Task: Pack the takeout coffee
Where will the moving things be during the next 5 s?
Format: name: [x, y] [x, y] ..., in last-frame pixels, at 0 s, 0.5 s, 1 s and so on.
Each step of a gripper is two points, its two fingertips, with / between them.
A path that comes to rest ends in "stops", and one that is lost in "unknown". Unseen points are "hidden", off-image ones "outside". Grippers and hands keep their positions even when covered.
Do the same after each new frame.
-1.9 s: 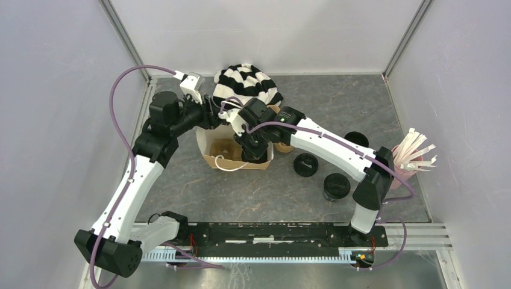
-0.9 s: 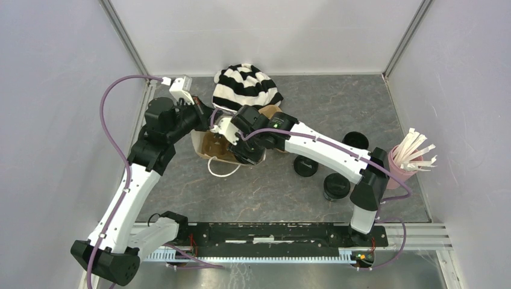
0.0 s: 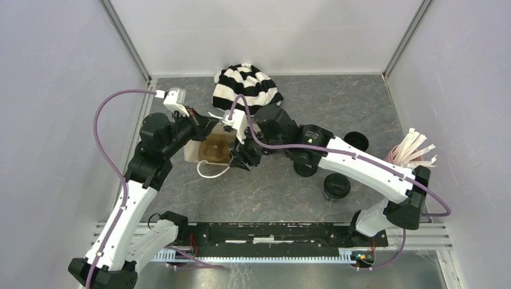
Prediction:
brown paper bag: [223, 147] [231, 155] [235, 164] [229, 155] [221, 151] stops
black lidded coffee cup: [242, 155] [242, 157] [246, 160] [241, 154] [232, 148] stops
brown pulp cup tray: [224, 151] [226, 162] [229, 166] [225, 162] hidden hidden hidden hidden hidden hidden hidden
robot's left gripper: [218, 118]/[218, 118] [215, 131]/[215, 131] [215, 146]/[215, 146] [210, 140]/[210, 140] [196, 133]/[196, 133] stops
robot's right gripper: [229, 164]/[232, 154] [253, 142]/[262, 127] [266, 143]/[278, 131] [273, 136]/[289, 125] [306, 148]/[328, 144] [321, 173]/[346, 173] [327, 179]/[352, 180] [326, 180]/[349, 182] [326, 178]/[349, 180] [327, 182]/[351, 183] [328, 182]/[350, 184]

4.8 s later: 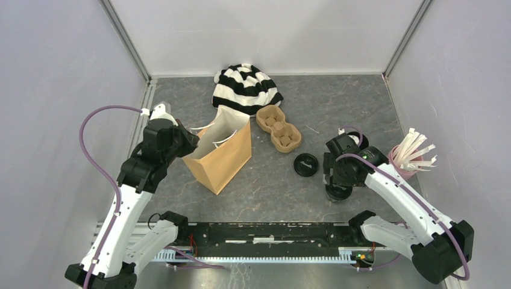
brown paper bag: [219, 150] [219, 150] [218, 150] [217, 149] [217, 149] [218, 148] [229, 143] [227, 153] [225, 148] stops
black lidded coffee cup: [229, 146] [229, 146] [229, 146] [229, 146] [229, 146] [228, 145] [225, 139] [224, 148] [220, 145] [219, 141] [221, 139]
black lidded coffee cup: [338, 188] [338, 187] [332, 182] [324, 172] [321, 169] [319, 170] [305, 154] [271, 131] [230, 133] [226, 137] [228, 146]
brown pulp cup tray: hidden hidden hidden hidden hidden hidden [229, 150] [230, 161] [230, 156] stops
robot's left gripper: [197, 137]/[197, 137] [196, 137]/[197, 137] [176, 126]/[198, 120] [199, 100]/[220, 102] [209, 111]/[221, 112] [216, 112]/[217, 112] [202, 114]/[202, 114] [193, 134]/[193, 134] [190, 131]/[190, 131] stops
robot's right gripper: [328, 182]/[351, 184] [329, 182]/[349, 183] [323, 177]/[343, 173] [312, 164]/[330, 158] [312, 167]/[329, 160] [311, 167]/[328, 160] [303, 152]/[319, 145] [273, 122]/[288, 111] [227, 128]/[241, 115] [223, 138]/[241, 126] [223, 147]/[242, 133]

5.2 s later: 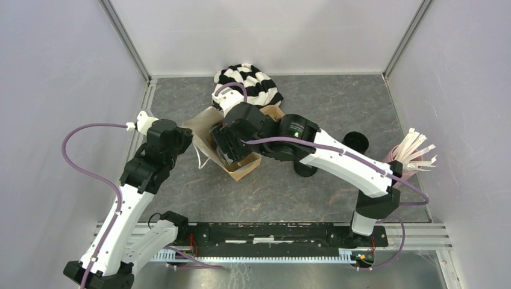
brown paper bag: [223, 144] [223, 146] [224, 149] [226, 156] [223, 157] [224, 158] [233, 161] stops
black lidded coffee cup: [229, 148] [228, 153] [230, 157] [230, 163] hidden hidden hidden [244, 164] stops
brown pulp cup tray: [230, 155] [230, 158] [231, 161] [232, 166] hidden hidden hidden hidden hidden hidden hidden
robot's left gripper: [189, 130]/[189, 130] [189, 130]/[189, 130] [187, 133]/[187, 133] [190, 144]/[190, 144] [167, 141]/[181, 127] [178, 127]/[198, 116] [179, 134]/[197, 125] [208, 126]/[223, 123] [212, 122]/[222, 122] [218, 117]/[222, 118] [216, 118]/[216, 118]
robot's right gripper: [223, 149]/[242, 135] [221, 154]/[239, 140] [224, 155]/[240, 139] [224, 158]/[237, 140] [225, 166]/[236, 148] [231, 167]/[242, 149] [235, 165]/[246, 147] [236, 165]/[247, 146] [238, 164]/[249, 145] [238, 164]/[249, 146] [235, 160]/[246, 141]

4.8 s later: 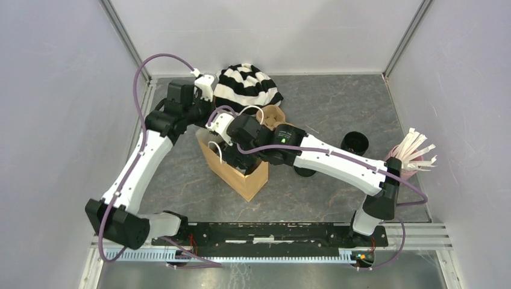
robot's left gripper: [219, 118]/[219, 118] [213, 126]/[213, 126] [209, 139]/[209, 139] [205, 145]/[205, 145] [205, 147]/[205, 147] [201, 153]/[209, 152] [206, 150]/[206, 150] [211, 152]/[211, 152] [212, 154]/[212, 154] [214, 154]/[214, 154] [213, 149]/[213, 149]
robot's right gripper: [235, 161]/[246, 143] [237, 161]/[248, 142] [239, 172]/[244, 151] [252, 180]/[253, 159] [251, 179]/[253, 158] [250, 181]/[252, 160] [249, 181]/[252, 161] [255, 179]/[257, 158] [256, 175]/[257, 155] [258, 169]/[259, 149] [256, 164]/[257, 144]

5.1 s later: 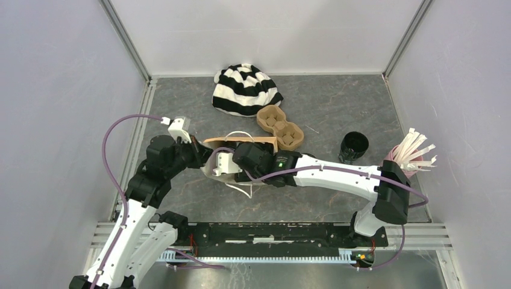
brown paper bag: [240, 160] [240, 160] [240, 158] [241, 158] [242, 157] [242, 155] [242, 154] [242, 153] [242, 151] stops
robot's right gripper: [255, 164]/[256, 144] [256, 163]/[257, 144] [258, 161]/[260, 142] [258, 160]/[261, 141] [259, 157]/[261, 139] [255, 157]/[256, 138] [258, 155]/[259, 136] [258, 154]/[259, 135] [256, 151]/[257, 132] stops

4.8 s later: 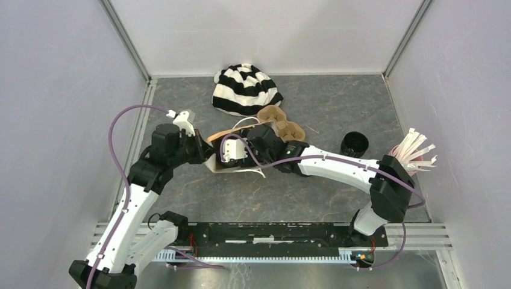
brown paper bag: [242, 148] [241, 149] [240, 150] [240, 150] [243, 154] [247, 165] [249, 164] [252, 164] stops
black lidded coffee cup: [228, 155] [228, 156] [228, 157] [229, 157] [231, 161] [235, 170] [238, 168] [240, 166] stops
robot's left gripper: [215, 150]/[215, 150] [215, 150]/[215, 150] [212, 150]/[212, 150] [213, 150]/[213, 150] [220, 152]/[220, 152] [222, 165]/[222, 165] [220, 161]/[221, 160] [213, 160]/[223, 155] [214, 159]/[225, 154] [213, 156]/[223, 152] [205, 151]/[216, 149]
robot's right gripper: [253, 150]/[253, 131] [252, 151]/[253, 132] [254, 155]/[255, 136] [253, 155]/[254, 136] [256, 162]/[258, 143] [260, 176]/[262, 156] [255, 175]/[257, 157] [257, 176]/[262, 153] [255, 171]/[262, 148] [249, 159]/[260, 138] [242, 129]/[261, 108]

